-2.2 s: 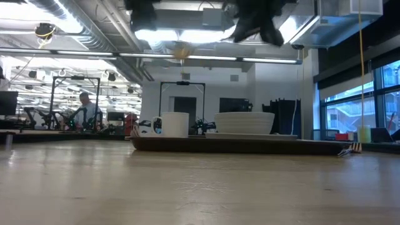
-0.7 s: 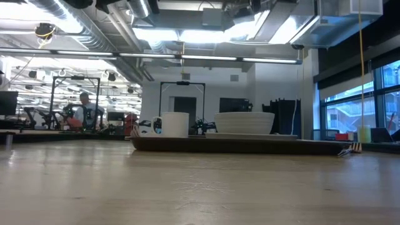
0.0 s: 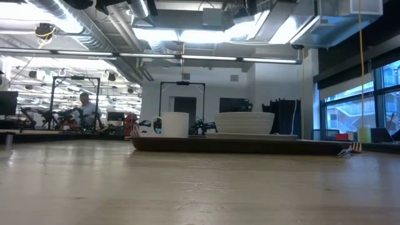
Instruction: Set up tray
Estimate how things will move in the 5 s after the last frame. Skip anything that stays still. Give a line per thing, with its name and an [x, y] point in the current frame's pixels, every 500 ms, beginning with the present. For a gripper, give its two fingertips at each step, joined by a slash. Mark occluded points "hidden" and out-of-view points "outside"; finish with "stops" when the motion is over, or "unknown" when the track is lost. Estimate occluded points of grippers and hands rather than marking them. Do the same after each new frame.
gold spoon: hidden hidden [167, 74] [162, 109] [154, 122] [155, 127] [155, 131] stops
robot's left gripper: outside outside [166, 73]/[166, 73] [164, 103]/[164, 103] [157, 113]/[157, 113] [159, 113]/[159, 113] [156, 115]/[158, 114] [155, 116]/[156, 115] [157, 72]/[158, 70] [165, 46]/[166, 44] [170, 46]/[171, 44]
robot's right gripper: outside outside/[235, 5] [244, 2]/[252, 15] [245, 5]/[254, 18] [247, 6]/[256, 19] [247, 6]/[256, 19] [247, 6]/[256, 19] [247, 6]/[256, 19] [300, 31]/[316, 38] [360, 34]/[396, 39] outside

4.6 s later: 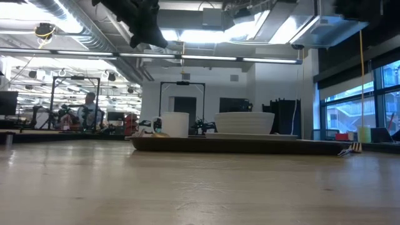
gold knife: hidden hidden hidden hidden hidden hidden hidden [338, 70] [256, 57] [208, 45] [196, 36]
robot's left gripper: [166, 47]/[167, 45] [171, 45]/[172, 43] [172, 44]/[173, 42] [173, 43]/[174, 41] [173, 43]/[174, 41] [173, 43]/[174, 41] [173, 43]/[174, 41] [173, 42]/[173, 41] [161, 21]/[161, 20] [159, 28]/[160, 24] [170, 9]/outside
robot's right gripper: [381, 29]/outside outside outside outside outside outside outside [365, 89]/[367, 90] [236, 62]/[237, 63] [197, 42]/[198, 43] [189, 36]/[190, 37]

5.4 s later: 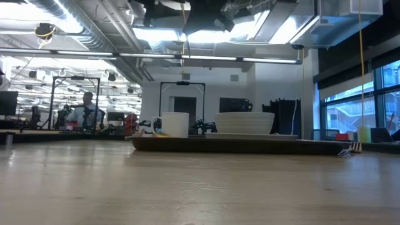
gold knife: [186, 29] [181, 30] [175, 33] [168, 42] [160, 64] [164, 76] [172, 87] [170, 107] [167, 116] stops
robot's left gripper: [181, 14]/[185, 3] [186, 8]/[188, 3] [187, 4]/[187, 4] [177, 13]/[177, 13] [171, 39]/[171, 39] [172, 59]/[172, 59] [179, 73]/[179, 73] [177, 97]/[177, 96] stops
robot's right gripper: [185, 33]/[185, 33] [185, 33]/[186, 33] [185, 33]/[186, 33] [210, 36]/[219, 41] [213, 38]/[224, 46] [187, 48]/[198, 60] [186, 63]/[195, 71] [184, 73]/[194, 80] [175, 94]/[185, 102] [168, 97]/[179, 106] [180, 89]/[191, 96]

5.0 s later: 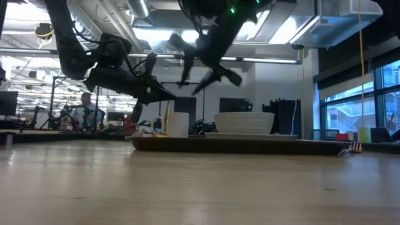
gold knife: [167, 115] [167, 114] [167, 113] [167, 110] [171, 110] [173, 113] [175, 118] [179, 123] [175, 124] [176, 113] [177, 114]
robot's left gripper: [176, 99]/[176, 99] [176, 98]/[176, 98] [175, 98]/[175, 98] [176, 96]/[176, 96] [176, 96]/[176, 96] [175, 98]/[176, 96] [168, 103]/[172, 94] [169, 73]/[170, 65] outside outside outside
robot's right gripper: [180, 89]/[191, 96] [164, 106]/[177, 111] [164, 109]/[177, 113] [162, 107]/[174, 111] [165, 109]/[171, 110] [167, 111]/[168, 112] [169, 116]/[170, 117] [176, 129]/[178, 130] [173, 127]/[174, 128] [179, 118]/[181, 118] [182, 111]/[183, 112]

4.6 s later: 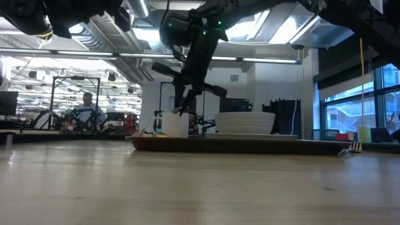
gold knife: [177, 111] [177, 115] [177, 121] [177, 132] hidden hidden hidden hidden hidden hidden hidden
robot's left gripper: outside outside outside outside outside outside outside outside outside [141, 63]/[141, 63] [158, 107]/[158, 107]
robot's right gripper: [177, 114]/[178, 115] [183, 106]/[184, 107] [178, 129]/[179, 130] [176, 132]/[178, 133] [175, 139]/[178, 140] [175, 141]/[179, 142] [172, 135]/[180, 137] [181, 95]/[189, 97] [221, 28]/[230, 32] [279, 13]/[287, 17] [286, 39]/[294, 42]

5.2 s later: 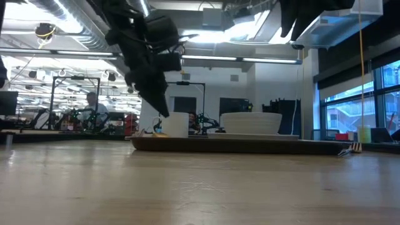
robot's left gripper: [166, 116]/[166, 116] [162, 143]/[161, 143] [169, 142]/[169, 142] [168, 142]/[168, 142] [169, 144]/[169, 144] [163, 142]/[163, 142] [171, 57]/[171, 57] [165, 39]/[165, 39] [166, 45]/[166, 45] [165, 46]/[165, 46] [164, 49]/[164, 48]
robot's right gripper: [285, 39]/[294, 42] [286, 39]/[294, 42] [286, 39]/[294, 42] [286, 39]/[294, 42] [286, 39]/[294, 42] [286, 39]/[294, 42] [278, 37]/[287, 40] [344, 68]/[358, 67] [350, 92]/[364, 90] [334, 86]/[371, 78] [312, 88]/[343, 84]

